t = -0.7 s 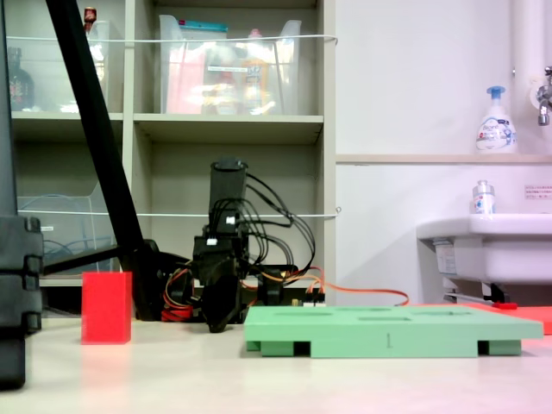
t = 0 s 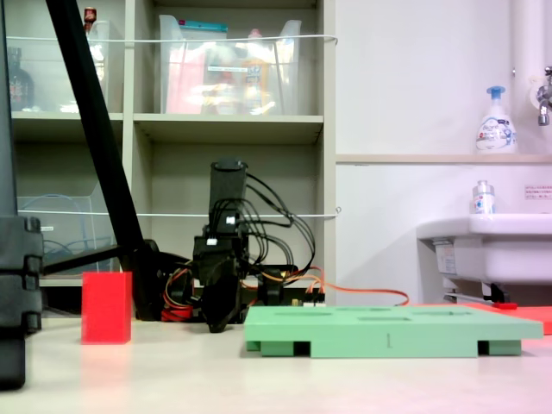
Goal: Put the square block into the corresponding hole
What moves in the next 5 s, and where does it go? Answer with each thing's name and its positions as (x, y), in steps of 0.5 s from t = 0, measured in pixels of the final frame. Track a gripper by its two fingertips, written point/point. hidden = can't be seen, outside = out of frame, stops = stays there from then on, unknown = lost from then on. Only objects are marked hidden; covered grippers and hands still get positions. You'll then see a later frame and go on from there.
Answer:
red square block: (107, 308) (107, 308) (107, 308) (107, 308) (107, 308) (107, 308) (113, 307) (142, 300) (208, 280) (274, 261) (332, 247)
gripper: (221, 368)/(219, 334) (206, 368)/(198, 334) (210, 335)/(199, 321) (202, 261)/(184, 236) (177, 270)/(139, 260) (173, 292)/(132, 298) (157, 315)/(130, 320) (158, 315)/(135, 320) (176, 272)/(161, 266) (264, 243)/(280, 225) (331, 270)/(361, 252)

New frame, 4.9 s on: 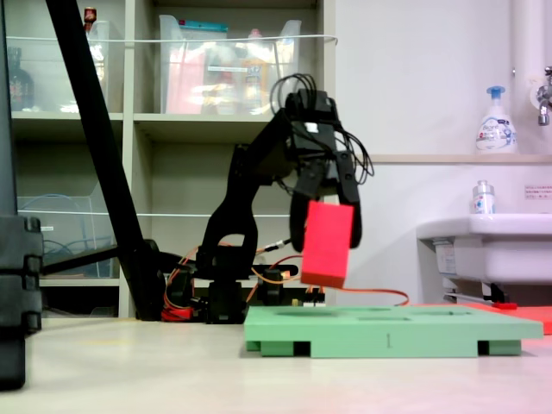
red square block: (327, 245) (350, 257) (374, 268) (380, 277) (383, 285) (385, 292) (384, 299) (383, 306) (383, 312) stops
gripper: (321, 265)/(349, 247) (355, 282)/(387, 260) (370, 293)/(405, 271) (370, 299)/(405, 277) (374, 317)/(409, 296) (370, 326)/(411, 301) (342, 320)/(408, 274) (300, 180)/(333, 113) (233, 240)/(240, 199) (227, 366)/(228, 329) (227, 367)/(228, 333)

